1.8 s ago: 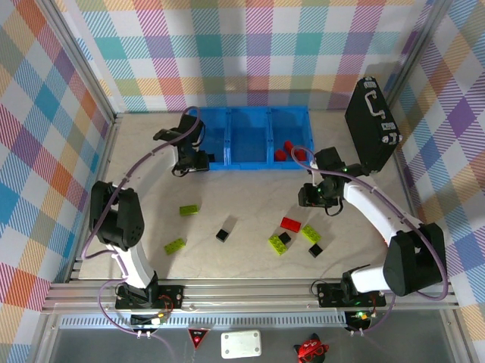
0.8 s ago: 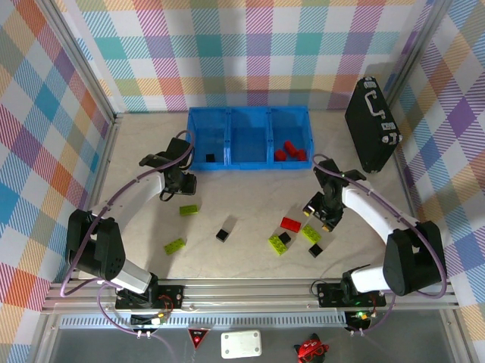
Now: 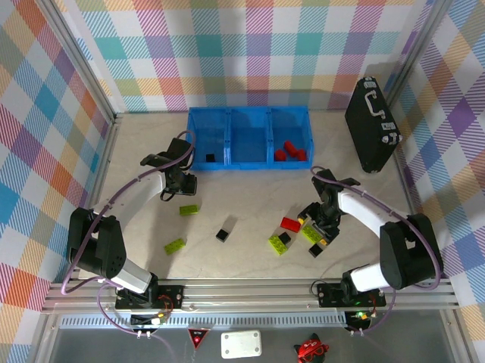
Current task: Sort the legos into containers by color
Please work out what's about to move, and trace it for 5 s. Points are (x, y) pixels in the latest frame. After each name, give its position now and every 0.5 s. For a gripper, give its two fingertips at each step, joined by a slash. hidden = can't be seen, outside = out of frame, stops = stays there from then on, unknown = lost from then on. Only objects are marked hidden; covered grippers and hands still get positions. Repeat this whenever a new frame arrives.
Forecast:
lime green lego brick: (311, 234) (310, 233) (310, 233) (309, 232) (304, 219) (281, 193) (258, 168) (249, 156) stops
robot's right gripper: (304, 224)/(320, 240) (302, 228)/(318, 242) (302, 229)/(315, 241) (302, 228)/(316, 237) (302, 221)/(318, 224) (272, 193)/(288, 194) (253, 166)/(269, 166) (243, 154)/(259, 154) (244, 156)/(260, 156) (243, 155)/(260, 156) (245, 142)/(263, 143)

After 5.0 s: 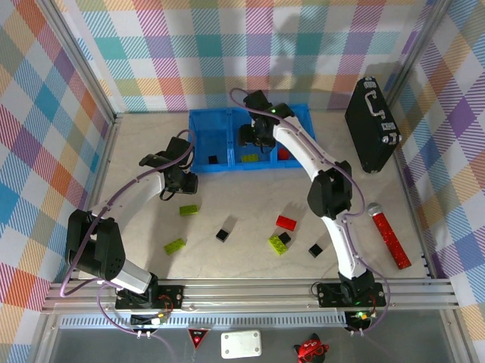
robot's left gripper: (179, 186)/(191, 187) (190, 189)/(202, 190) (208, 207)/(220, 208) (211, 224)/(226, 228) (215, 232)/(230, 239) (218, 231)/(229, 237) (216, 233)/(225, 238) (216, 230)/(225, 234) (215, 204)/(225, 207) (210, 176)/(219, 177) (209, 153)/(217, 152)
robot's right gripper: (245, 142)/(263, 143) (267, 157)/(285, 158) (281, 183)/(307, 186) (286, 195)/(313, 199) (291, 196)/(317, 200) (293, 199)/(320, 204) (295, 198)/(322, 204) (295, 200)/(321, 206) (293, 201)/(319, 207) (291, 198)/(317, 203) (291, 198)/(317, 203)

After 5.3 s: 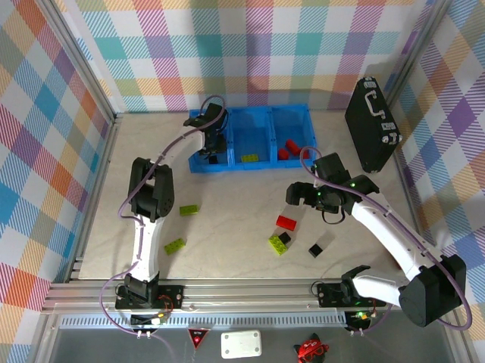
robot's left gripper: (209, 150)/(217, 148) (206, 152)/(215, 151) (206, 152)/(217, 151) (204, 157)/(215, 155) (198, 168)/(210, 167) (187, 178)/(200, 179) (188, 182)/(200, 184) (191, 178)/(203, 180) stops
robot's right gripper: (291, 198)/(318, 203) (293, 200)/(319, 206) (293, 200)/(319, 206) (293, 209)/(320, 211) (290, 218)/(315, 217) (283, 210)/(308, 220) (274, 215)/(299, 225) (273, 220)/(296, 227) (275, 222)/(295, 229) (277, 222)/(294, 228) (278, 217)/(296, 221)

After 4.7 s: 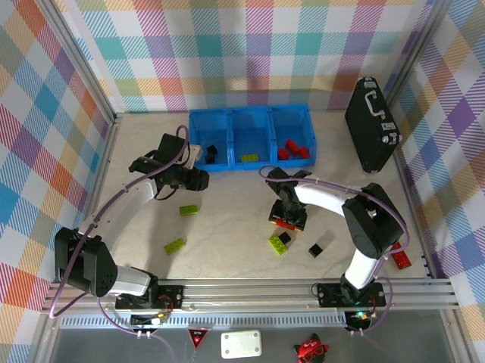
red lego brick: (286, 223) (284, 209) (289, 185) (294, 161) (295, 143) (290, 136) (286, 135) stops
robot's left gripper: (192, 179)/(204, 181) (192, 179)/(204, 181) (192, 179)/(204, 181) (193, 180)/(205, 182) (193, 181)/(205, 183) (194, 183)/(205, 185) (194, 183)/(205, 185) (193, 183)/(205, 185) (192, 190)/(204, 190) (188, 205)/(203, 204) (180, 209)/(201, 206)
robot's right gripper: (277, 222)/(295, 227) (276, 208)/(295, 211) (281, 182)/(299, 184) (287, 159)/(305, 161) (289, 137)/(305, 138) (282, 131)/(297, 133) (279, 130)/(297, 132) (277, 128)/(296, 130) (281, 150)/(301, 152) (278, 183)/(298, 184) (279, 206)/(298, 207)

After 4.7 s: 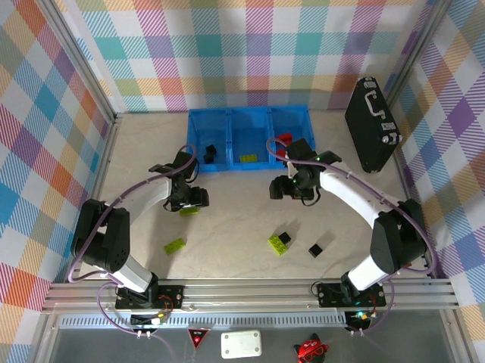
lime green lego brick: (189, 209) (187, 209) (185, 209) (185, 209) (186, 209) (194, 203) (212, 186) hidden hidden hidden hidden
robot's left gripper: (184, 207)/(202, 204) (178, 210)/(198, 206) (176, 210)/(197, 207) (172, 206)/(193, 203) (177, 212)/(195, 209) (179, 211)/(195, 209) (200, 190)/(215, 188) (232, 168)/(247, 166) (242, 154)/(257, 152) stops
robot's right gripper: (275, 196)/(295, 196) (281, 209)/(300, 210) (281, 210)/(301, 211) (280, 209)/(300, 210) (280, 211)/(300, 212) (281, 211)/(300, 212) (284, 211)/(304, 212) (292, 207)/(311, 209) (294, 210)/(314, 211) (297, 213)/(317, 214) (298, 214)/(318, 216)

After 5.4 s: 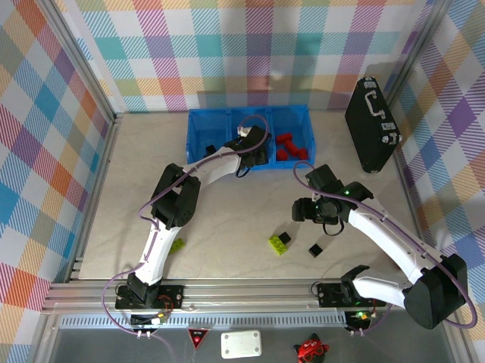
robot's left gripper: (244, 157)/(261, 155) (245, 155)/(262, 153) (244, 158)/(262, 157) (257, 189)/(273, 194) (268, 214)/(283, 224) (282, 228)/(295, 240) (280, 231)/(292, 243) (279, 234)/(288, 243) (282, 234)/(289, 241) (283, 231)/(289, 237) (267, 206)/(274, 210)
robot's right gripper: (298, 215)/(318, 216) (298, 215)/(319, 217) (299, 217)/(320, 219) (304, 218)/(328, 222) (323, 208)/(345, 219) (338, 207)/(358, 222) stops

